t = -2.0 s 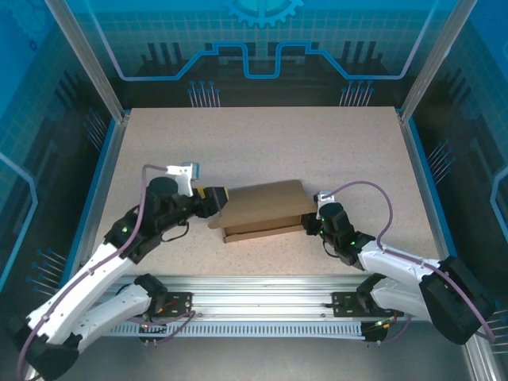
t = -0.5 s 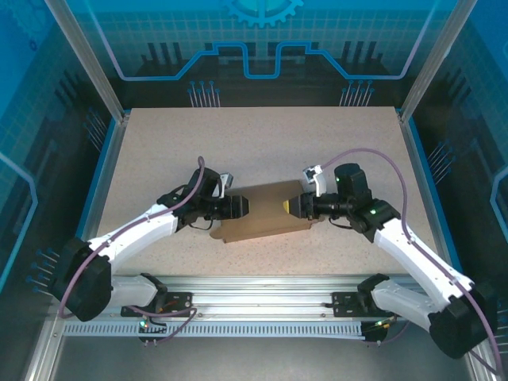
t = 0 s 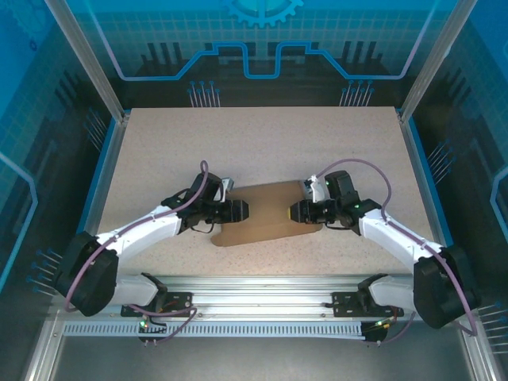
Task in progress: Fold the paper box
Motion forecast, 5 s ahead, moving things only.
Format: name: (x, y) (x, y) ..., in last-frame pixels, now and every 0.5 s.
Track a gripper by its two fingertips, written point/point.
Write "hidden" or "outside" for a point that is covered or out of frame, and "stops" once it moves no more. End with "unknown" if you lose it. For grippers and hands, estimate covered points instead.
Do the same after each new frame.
brown cardboard box: (266, 213) (266, 213) (266, 212) (266, 212) (266, 212) (266, 212) (266, 211) (267, 209) (271, 208) (274, 208) (277, 207)
robot's left gripper: (233, 214)/(247, 212) (235, 214)/(249, 213) (233, 210)/(248, 209) (215, 210)/(239, 208) (214, 219)/(239, 216) (221, 224)/(245, 220) (223, 223)/(246, 218) (223, 221)/(246, 215) (224, 211)/(246, 203) (227, 211)/(248, 196) (229, 204)/(247, 187)
robot's right gripper: (288, 213)/(294, 214) (292, 220)/(298, 220) (290, 217)/(299, 216) (298, 206)/(318, 208) (298, 211)/(318, 214) (294, 212)/(313, 215) (290, 213)/(310, 215) (292, 212)/(312, 213) (297, 201)/(318, 203) (303, 193)/(324, 199) (302, 196)/(324, 203)

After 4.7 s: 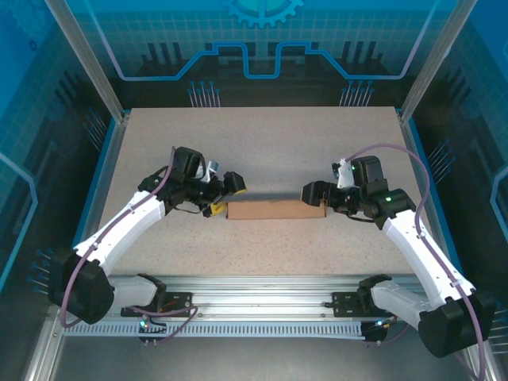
brown cardboard box: (275, 209) (278, 206) (280, 203) (283, 200) stops
robot's left gripper: (227, 206)/(246, 190) (229, 201)/(247, 183) (232, 194)/(250, 176) (233, 190)/(251, 173) (228, 181)/(246, 169) (222, 178)/(238, 177) (230, 177)/(242, 177) (235, 180)/(240, 179) (239, 179)/(242, 179) (239, 181)/(242, 181) (236, 183)/(240, 183)
robot's right gripper: (303, 195)/(325, 201) (302, 193)/(324, 200) (307, 184)/(328, 194) (314, 178)/(333, 191) (326, 171)/(344, 182) (335, 180)/(350, 184) (333, 185)/(345, 187) (334, 187)/(340, 187) (335, 186)/(336, 186) stops

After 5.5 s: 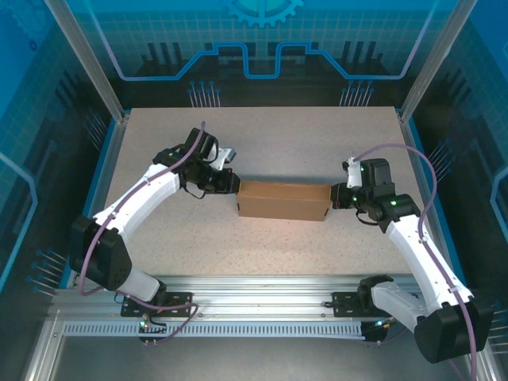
robot's left gripper: (236, 190)/(239, 190) (232, 192)/(242, 191) (230, 183)/(241, 183) (242, 176)/(246, 176) (245, 178)/(245, 178) (245, 188)/(245, 188) (244, 189)/(244, 189) (242, 183)/(248, 183) (224, 181)/(243, 185) (214, 193)/(234, 200) (213, 194)/(233, 201)
robot's right gripper: (332, 192)/(333, 192) (329, 198)/(339, 198) (330, 184)/(333, 184) (326, 180)/(326, 180) (322, 186)/(322, 186) (321, 192)/(321, 192) (320, 191)/(321, 191) (317, 189)/(322, 189) (282, 194)/(300, 177) (270, 202)/(283, 178) (271, 206)/(279, 187)

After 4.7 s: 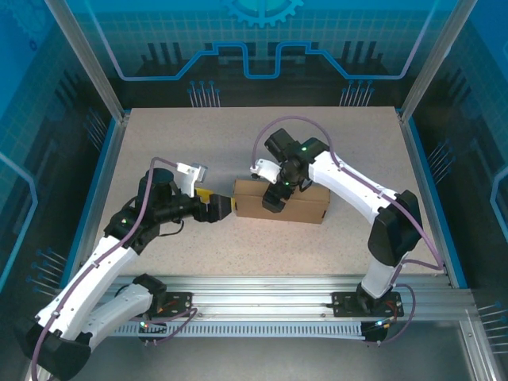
brown cardboard box: (282, 202) (282, 203) (280, 204) (279, 199) (279, 194) (278, 189) (275, 189) (279, 189) stops
robot's left gripper: (213, 194)/(233, 201) (212, 193)/(233, 201) (204, 196)/(227, 200) (202, 197)/(226, 197) (203, 196)/(227, 195) (203, 196)/(227, 194) (204, 195)/(227, 193) (204, 194)/(228, 191) (204, 196)/(228, 193) (205, 195)/(228, 193) (211, 193)/(235, 190)
robot's right gripper: (270, 206)/(280, 184) (272, 208)/(280, 191) (271, 207)/(277, 194) (273, 203)/(279, 190) (274, 192)/(280, 179) (270, 191)/(276, 178) (265, 193)/(272, 178) (263, 204)/(273, 183) (262, 212)/(272, 189) (258, 207)/(275, 185) (281, 203)/(306, 193)

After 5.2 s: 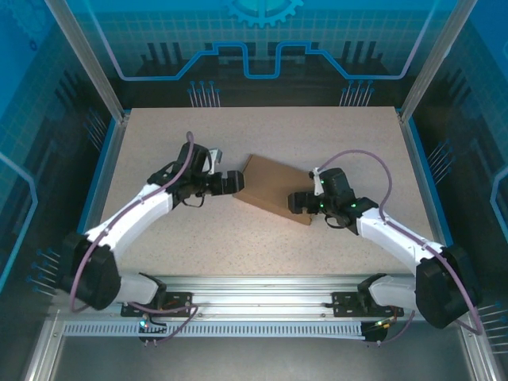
brown cardboard box: (279, 189) (279, 189) (279, 189) (276, 189) (273, 189) stops
robot's left gripper: (217, 186)/(241, 183) (232, 171)/(255, 169) (235, 168)/(257, 166) (239, 172)/(260, 169) (229, 178)/(251, 174) (196, 173)/(220, 167) (164, 189)/(190, 183) (161, 182)/(188, 181) (165, 175)/(192, 175) (168, 177)/(194, 178) (169, 176)/(195, 177)
robot's right gripper: (292, 200)/(317, 197) (302, 195)/(323, 201) (301, 193)/(320, 201) (298, 194)/(316, 202) (293, 194)/(311, 201) (307, 185)/(329, 188) (331, 179)/(358, 182) (337, 184)/(364, 185) (336, 176)/(364, 175) (332, 178)/(359, 176) (331, 177)/(358, 174)

